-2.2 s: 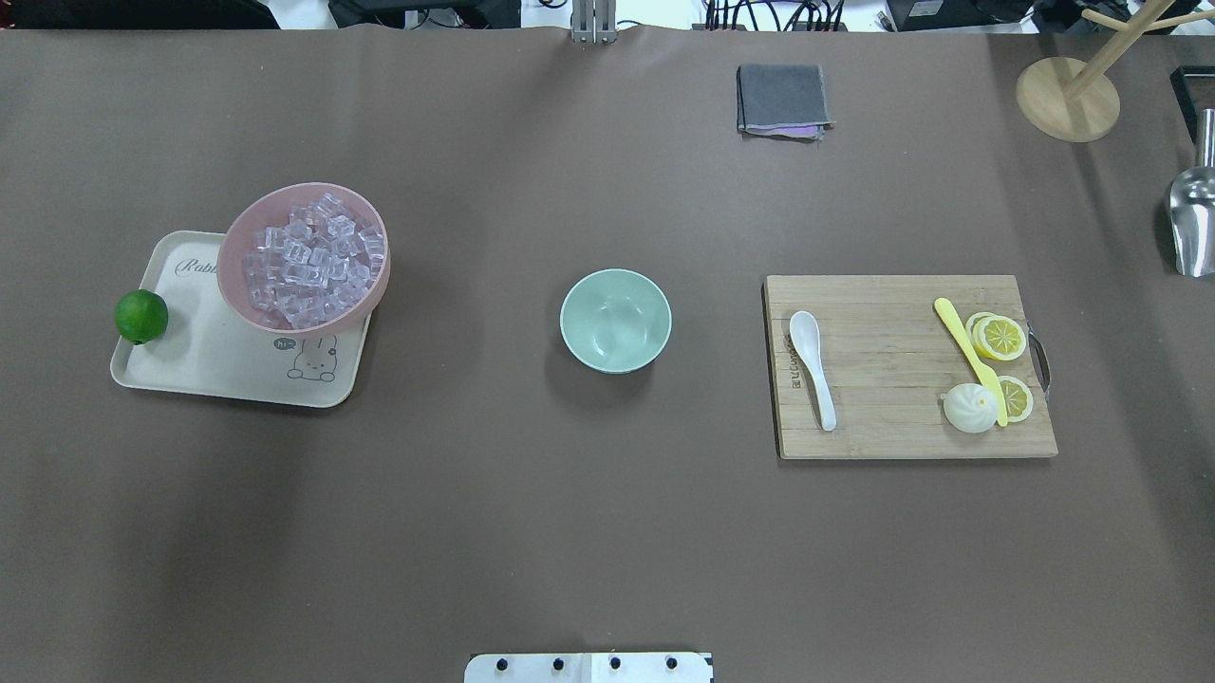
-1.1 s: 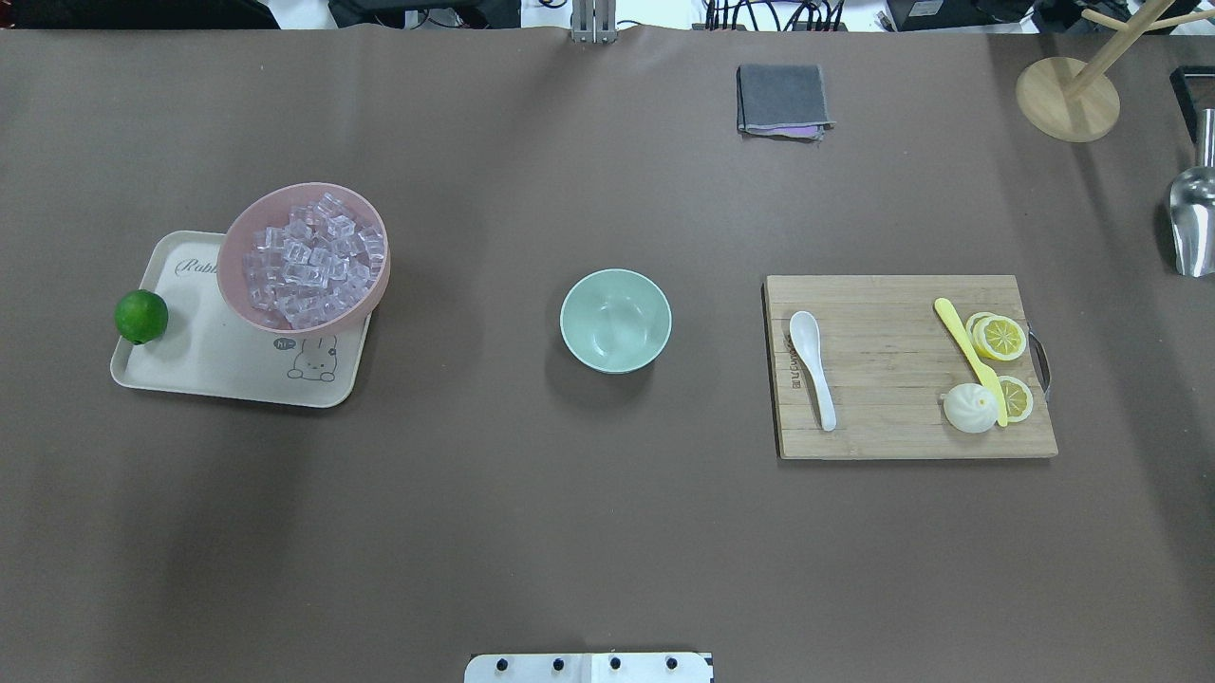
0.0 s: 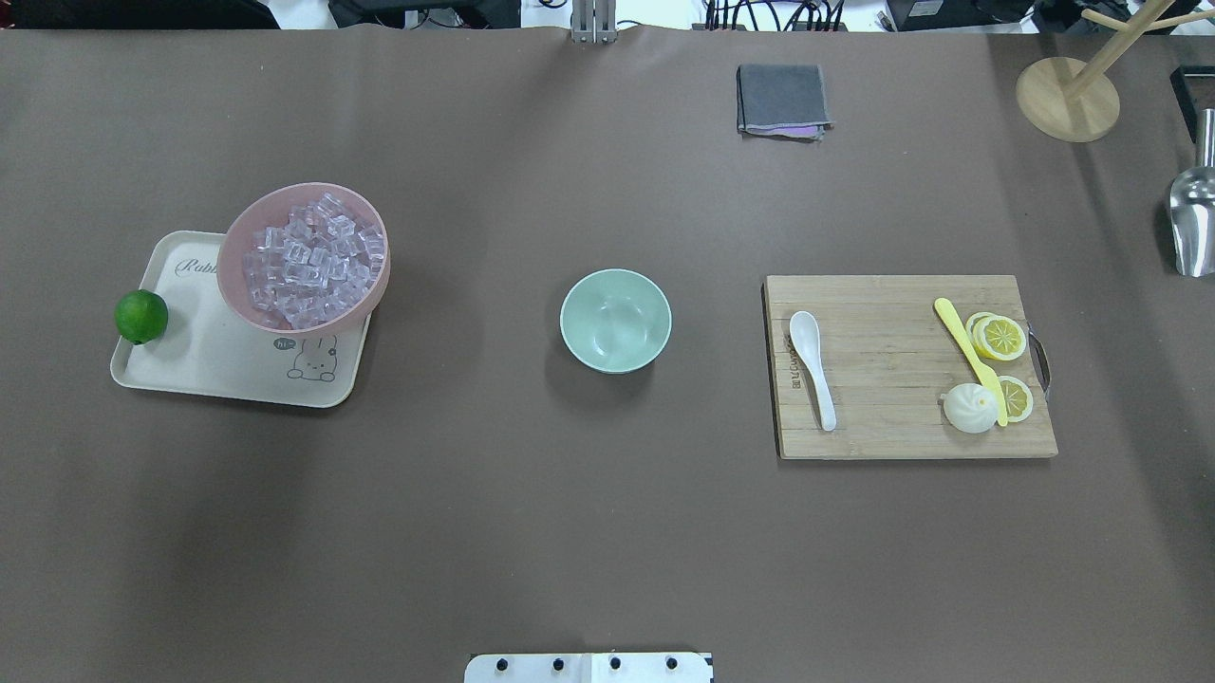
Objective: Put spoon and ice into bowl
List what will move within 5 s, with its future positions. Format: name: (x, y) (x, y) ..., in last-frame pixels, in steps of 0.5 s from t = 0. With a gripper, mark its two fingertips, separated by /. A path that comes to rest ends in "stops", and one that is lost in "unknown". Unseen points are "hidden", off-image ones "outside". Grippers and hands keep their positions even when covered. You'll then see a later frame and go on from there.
robot's left gripper: outside outside outside outside outside outside outside outside (68, 69)/(135, 100) (216, 128)/(291, 144) (293, 193)/(361, 211)
robot's right gripper: outside outside outside outside outside outside outside outside outside outside (1123, 212)/(1191, 211)

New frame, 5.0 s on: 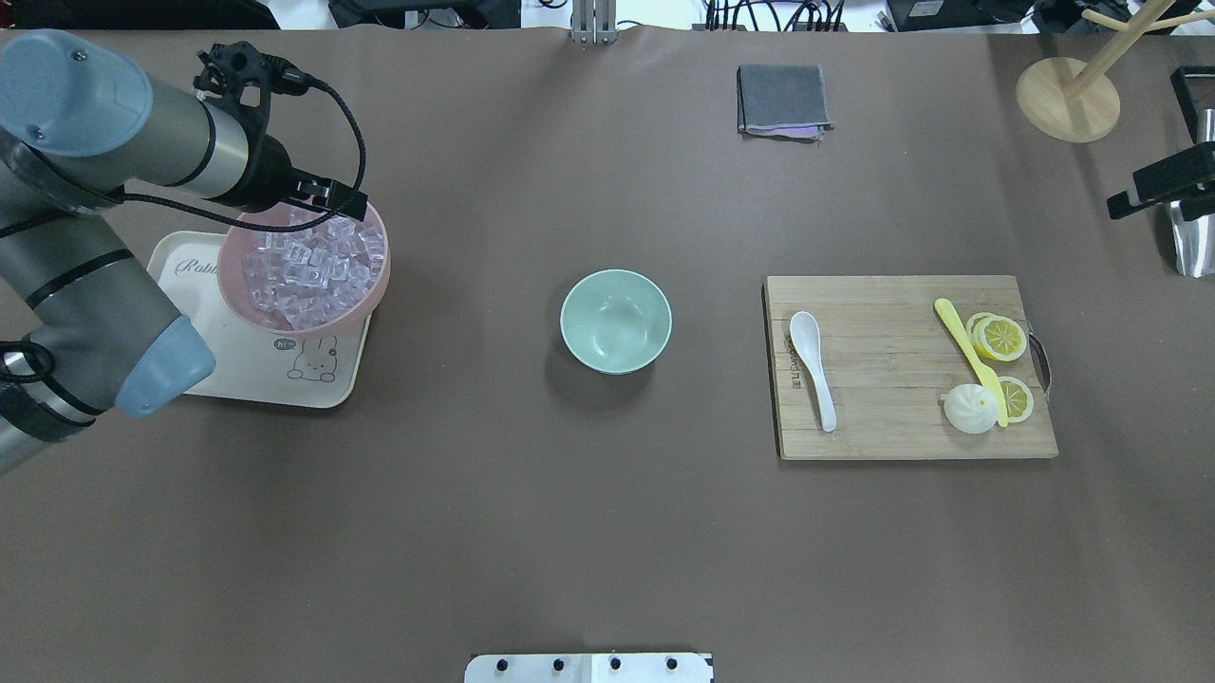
clear ice cube: (347, 243) (347, 243) (347, 243) (347, 243) (347, 240) (343, 225) (342, 196) (456, 203) (560, 215) (601, 257) (643, 299)
robot's left gripper: (293, 193)/(361, 212) (299, 205)/(357, 221) (305, 213)/(347, 225) (310, 223)/(353, 235) (322, 235)/(360, 245) (342, 232)/(358, 237) (330, 192)/(346, 196) (417, 161)/(434, 162) (550, 230)/(567, 230) (602, 276)/(619, 277) (621, 295)/(638, 296)
robot's right gripper: (1120, 211)/(1188, 211) (1038, 210)/(1108, 217) (1007, 207)/(1077, 213) (970, 226)/(1039, 227) (956, 238)/(1025, 238) (952, 241)/(1021, 240) (898, 259)/(968, 259) (830, 318)/(901, 318) (811, 353)/(879, 351) (808, 368)/(862, 365) (793, 376)/(840, 372)

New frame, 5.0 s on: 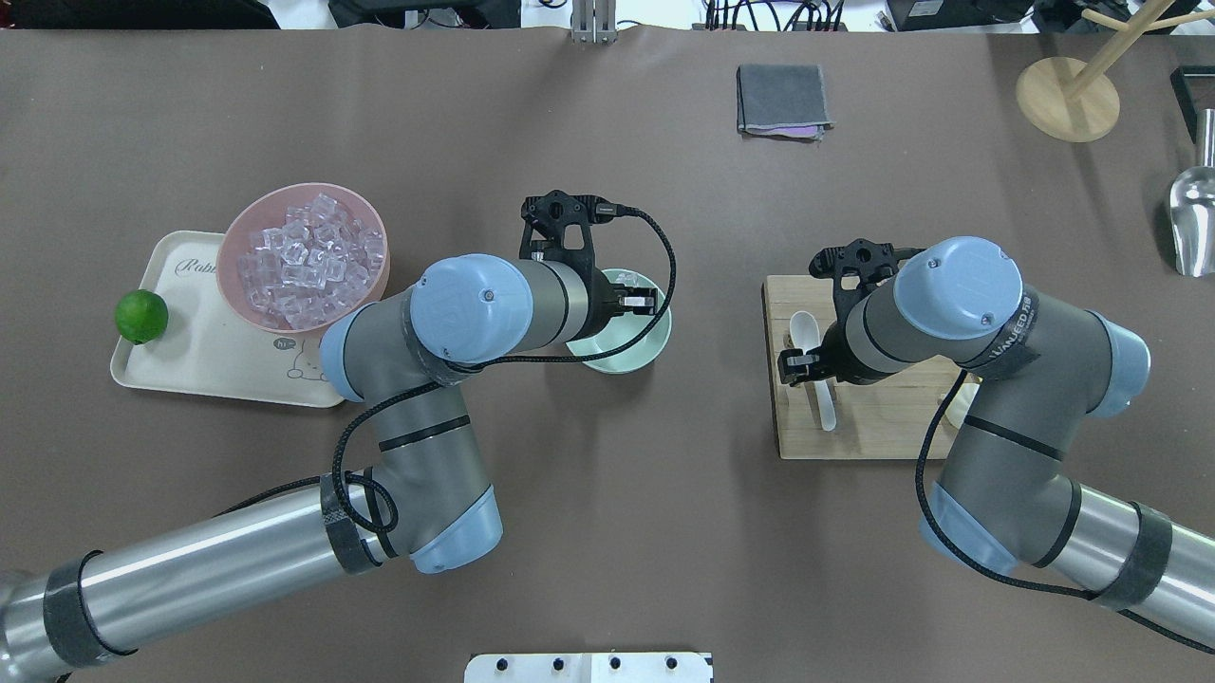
white ceramic spoon: (812, 366) (811, 361) (802, 333) (763, 288) (696, 291) (638, 324) (625, 350) stops
clear ice cube: (644, 300) (644, 309) hidden (598, 336) (598, 336) (598, 336) hidden hidden (596, 336) stops
robot's left gripper: (621, 295)/(639, 296) (625, 305)/(642, 306) (619, 309)/(637, 310) (530, 270)/(594, 279) (283, 131)/(350, 148) (114, 53)/(185, 79) (73, 37)/(144, 64) (66, 39)/(137, 65) (21, 42)/(97, 64) outside outside
robot's right gripper: (793, 376)/(840, 372) (809, 376)/(822, 375) (799, 345)/(812, 344) (768, 300)/(781, 300) (686, 280)/(699, 280) (629, 334)/(643, 334) (614, 349)/(628, 348) (601, 316)/(657, 313) (735, 227)/(809, 208) (983, 213)/(1055, 180) (1134, 198)/(1213, 173)

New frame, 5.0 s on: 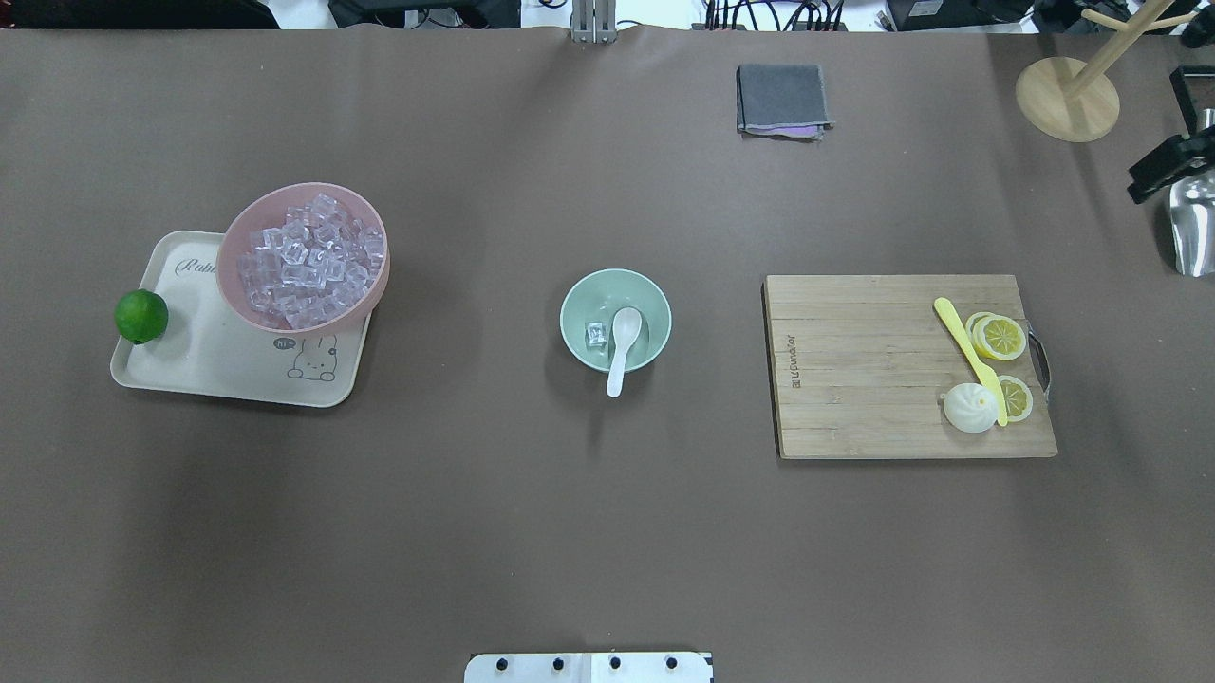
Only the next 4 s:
robot's right gripper: (1139, 197)/outside outside outside outside stops

